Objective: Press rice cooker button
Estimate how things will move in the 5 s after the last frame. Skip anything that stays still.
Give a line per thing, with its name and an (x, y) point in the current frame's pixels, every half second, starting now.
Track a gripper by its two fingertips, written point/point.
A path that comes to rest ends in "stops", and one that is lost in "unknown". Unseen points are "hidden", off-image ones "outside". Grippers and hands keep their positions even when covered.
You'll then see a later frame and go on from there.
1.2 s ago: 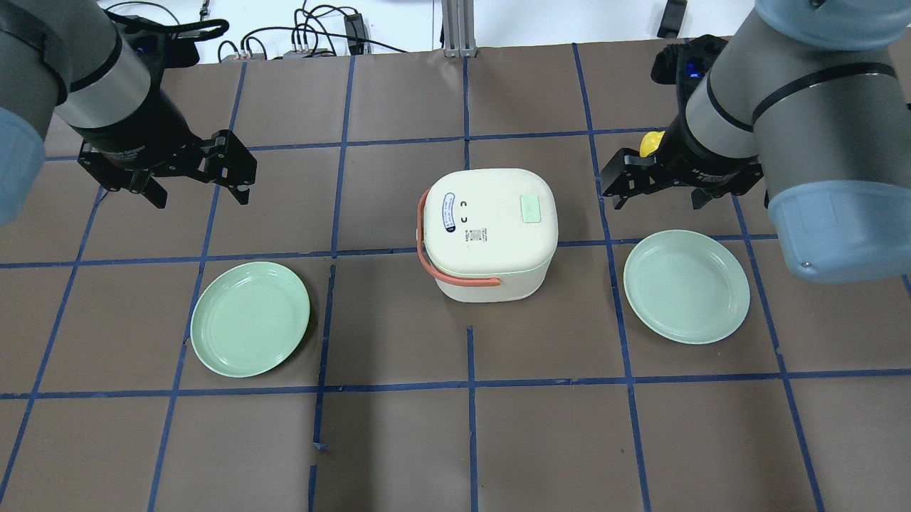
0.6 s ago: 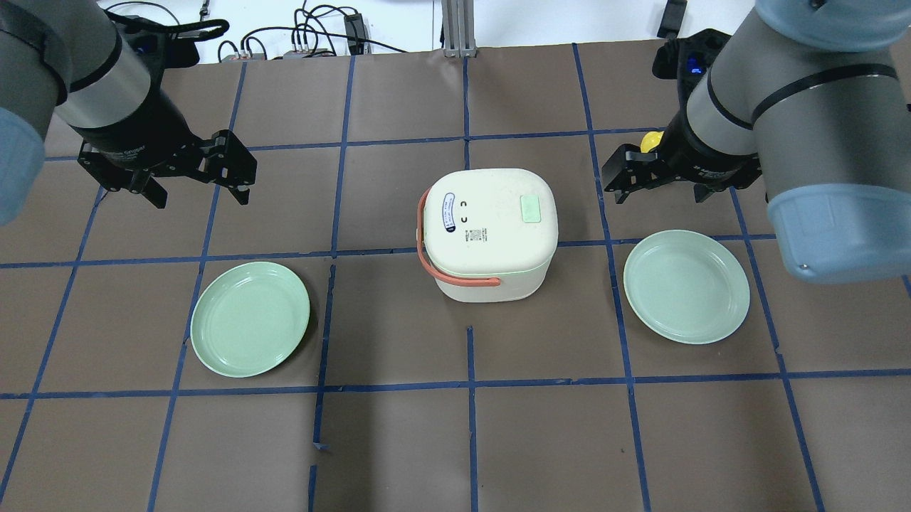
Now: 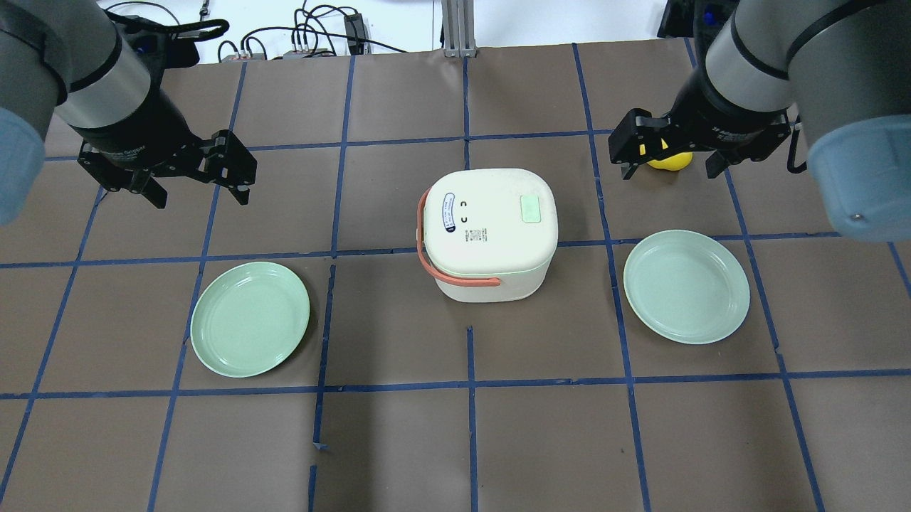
robot's right gripper: (628, 172)/(706, 171) (632, 150)/(714, 149) (626, 130)/(707, 130) (627, 141)/(681, 143) (624, 167)/(625, 167) (588, 186)/(589, 187) (566, 195)/(566, 195) (542, 182)/(542, 182) (532, 186)/(532, 186) (533, 202)/(534, 202) (531, 205)/(532, 205)

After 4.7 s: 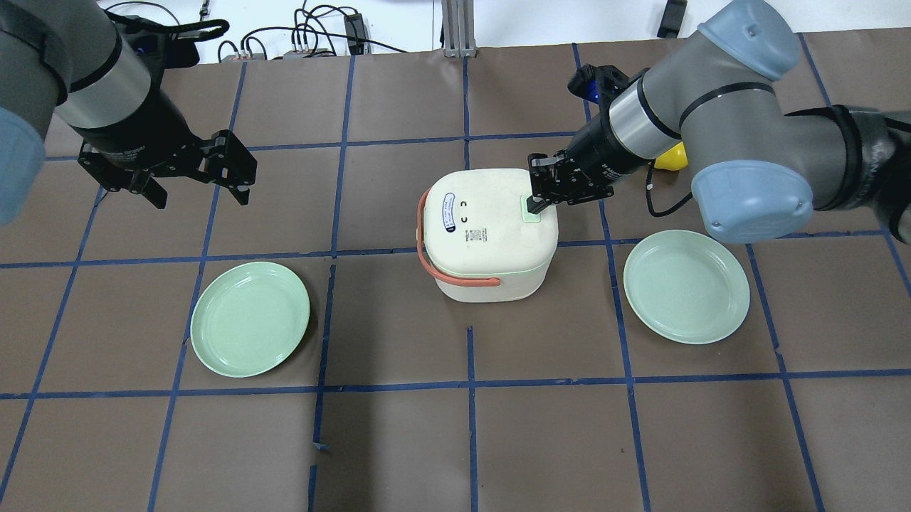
white rice cooker lid: (491, 222) (491, 222) (491, 222) (491, 222) (491, 222) (489, 209) (471, 201) (449, 193) (427, 186) stops
robot's right gripper: (532, 206)/(532, 206) (531, 203)/(531, 203) (531, 200)/(531, 200) (530, 204)/(530, 204) (530, 203)/(530, 203) (539, 190)/(562, 193) (603, 188)/(674, 187) (638, 133)/(716, 133) (640, 97)/(719, 98) (636, 103)/(713, 104) (631, 127)/(706, 128)

